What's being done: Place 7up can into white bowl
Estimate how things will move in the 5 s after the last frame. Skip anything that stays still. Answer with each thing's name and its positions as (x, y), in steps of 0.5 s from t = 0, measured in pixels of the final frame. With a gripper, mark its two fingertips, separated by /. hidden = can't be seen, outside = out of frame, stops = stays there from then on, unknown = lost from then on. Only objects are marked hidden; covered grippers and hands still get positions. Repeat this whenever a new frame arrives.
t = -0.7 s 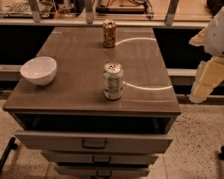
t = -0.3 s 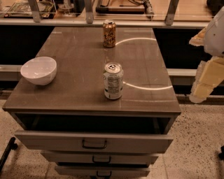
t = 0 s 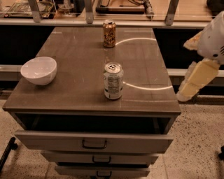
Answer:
robot gripper: (180, 98)/(185, 45) (151, 85)/(168, 46) (140, 81)/(160, 45) (134, 81)/(155, 46) (119, 79)/(142, 44) (113, 82)/(136, 41) (113, 85)/(135, 46) (115, 88)/(136, 53) (114, 90)/(134, 57) (110, 90)/(128, 59) (108, 84)/(122, 61)

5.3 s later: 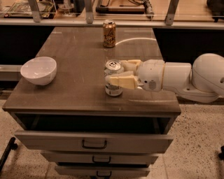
silver 7up can: (114, 78) (109, 70) (100, 56) (80, 44) (59, 33) (43, 42) (33, 46) (29, 49) (32, 51) (36, 53) (37, 56)
robot gripper: (107, 79)/(118, 64) (102, 71)/(113, 56) (94, 56)/(105, 42) (72, 44)/(85, 30) (51, 31)/(64, 17) (32, 40)/(46, 26) (22, 45)/(36, 30) (18, 48)/(31, 33) (21, 50)/(34, 36) (25, 53)/(37, 39) (40, 55)/(55, 39)

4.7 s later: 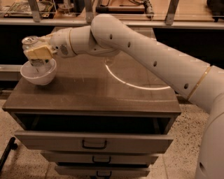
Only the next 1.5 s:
silver 7up can: (37, 54) (37, 58) (36, 61) (36, 63)
robot gripper: (26, 53)/(38, 40) (48, 56)/(63, 38) (69, 59)/(88, 37) (84, 60)/(105, 36)

